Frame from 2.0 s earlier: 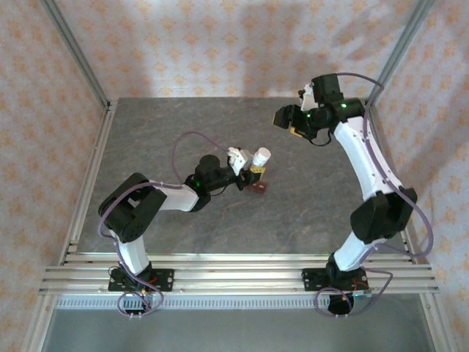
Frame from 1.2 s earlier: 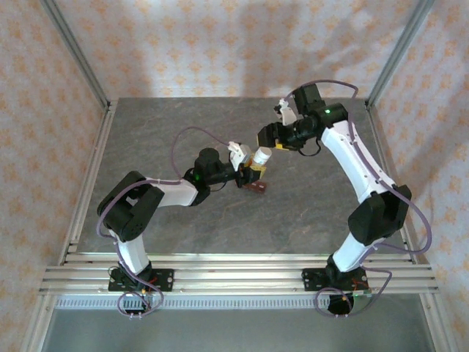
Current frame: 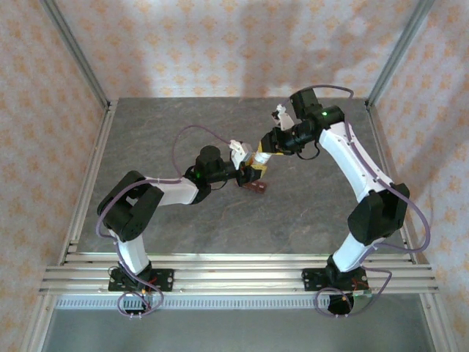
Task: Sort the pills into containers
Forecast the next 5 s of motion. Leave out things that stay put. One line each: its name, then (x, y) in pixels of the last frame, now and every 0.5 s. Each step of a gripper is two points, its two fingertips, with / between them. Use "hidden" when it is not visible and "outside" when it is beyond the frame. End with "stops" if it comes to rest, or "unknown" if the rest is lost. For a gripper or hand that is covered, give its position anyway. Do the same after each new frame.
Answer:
white pill bottle: (262, 157) (259, 161) (259, 159) (257, 156) (252, 153) (251, 153) (253, 154) (253, 154) (253, 155) stops
robot's left gripper: (261, 159)/(266, 167) (256, 163)/(262, 171) (254, 162)/(260, 170) (255, 155)/(262, 163) (250, 153)/(256, 161) (253, 156)/(258, 164) (254, 156)/(258, 164) (254, 156)/(259, 164) (254, 156)/(258, 164) (251, 161)/(257, 169) (250, 160)/(256, 168)
robot's right gripper: (262, 151)/(269, 152) (259, 155)/(266, 158) (257, 153)/(266, 158) (253, 141)/(269, 149) (257, 132)/(274, 136) (255, 144)/(271, 143) (251, 151)/(265, 150) (251, 149)/(264, 149) (253, 149)/(260, 149) (253, 153)/(260, 156) (252, 151)/(262, 155)

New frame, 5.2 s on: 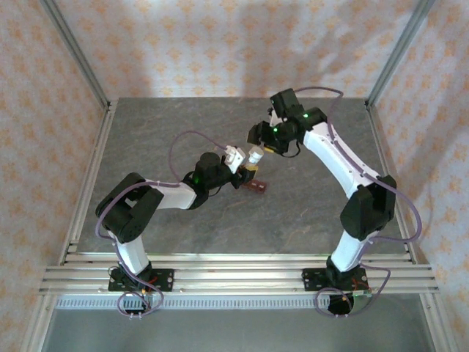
robot's right gripper: (251, 142)/(264, 148) (257, 129)/(273, 134) (259, 141)/(273, 143) (255, 147)/(269, 148) (256, 150)/(267, 151) (256, 152)/(263, 153) (251, 154)/(259, 158) (250, 134)/(265, 142) (260, 133)/(275, 138) (257, 141)/(271, 142) (253, 148)/(264, 148)

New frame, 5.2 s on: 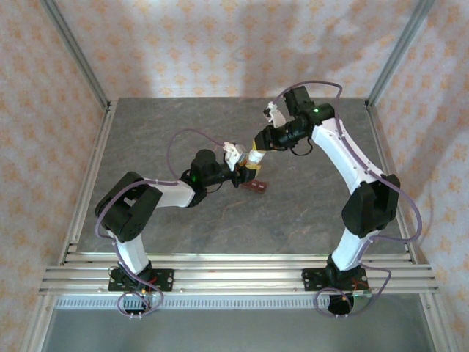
robot's right gripper: (255, 148)/(262, 148) (255, 151)/(261, 153) (253, 148)/(262, 151) (261, 129)/(277, 135) (264, 139)/(280, 138) (254, 150)/(269, 148) (255, 150)/(264, 149) (254, 152)/(262, 153) (251, 148)/(264, 152) (263, 127)/(280, 133) (261, 140)/(276, 139)

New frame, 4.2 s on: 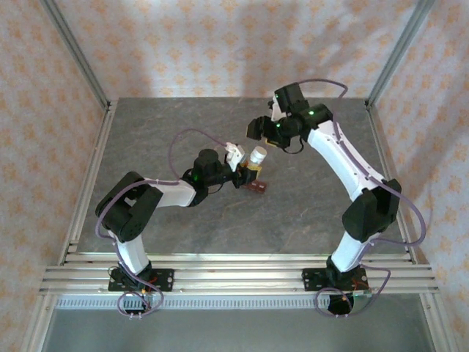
robot's right gripper: (250, 136)/(266, 141) (264, 130)/(280, 133) (258, 145)/(272, 144) (255, 150)/(266, 149) (254, 153)/(261, 152) (253, 155)/(261, 157) (253, 141)/(270, 147) (258, 141)/(274, 140) (257, 150)/(270, 148) (259, 152)/(265, 151) (257, 155)/(264, 157)

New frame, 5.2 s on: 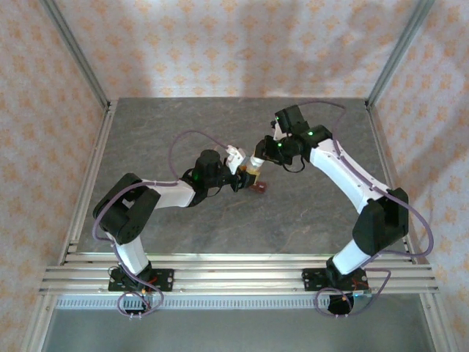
robot's left gripper: (254, 166)/(259, 173) (257, 158)/(262, 166) (256, 159)/(261, 167) (257, 159)/(261, 167) (257, 159)/(261, 167) (256, 161)/(261, 168) (251, 161)/(257, 169) (253, 157)/(259, 165) stops
robot's right gripper: (257, 156)/(264, 158) (259, 130)/(275, 135) (256, 140)/(272, 138) (254, 147)/(268, 145) (253, 150)/(265, 148) (254, 152)/(261, 152) (251, 152)/(259, 154) (254, 135)/(271, 139) (255, 151)/(270, 148) (255, 150)/(267, 148) (257, 150)/(264, 150)

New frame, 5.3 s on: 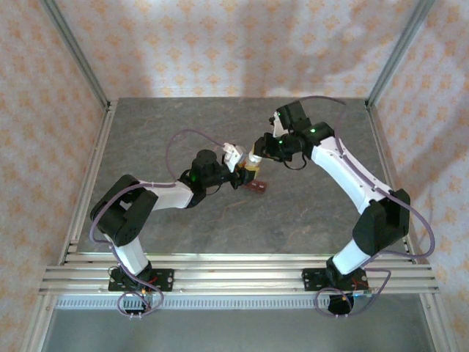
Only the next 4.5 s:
robot's left gripper: (253, 161)/(258, 168) (251, 160)/(257, 167) (256, 153)/(261, 162) (259, 154)/(263, 163) (259, 154)/(264, 162) (259, 154)/(264, 162) (259, 156)/(264, 164) (258, 157)/(263, 164) (258, 153)/(263, 161) (259, 152)/(264, 160)
robot's right gripper: (256, 153)/(263, 155) (254, 151)/(262, 154) (264, 131)/(282, 137) (260, 139)/(276, 139) (256, 141)/(269, 141) (256, 144)/(267, 144) (258, 146)/(264, 146) (257, 142)/(265, 145) (262, 135)/(278, 138) (253, 142)/(269, 143)

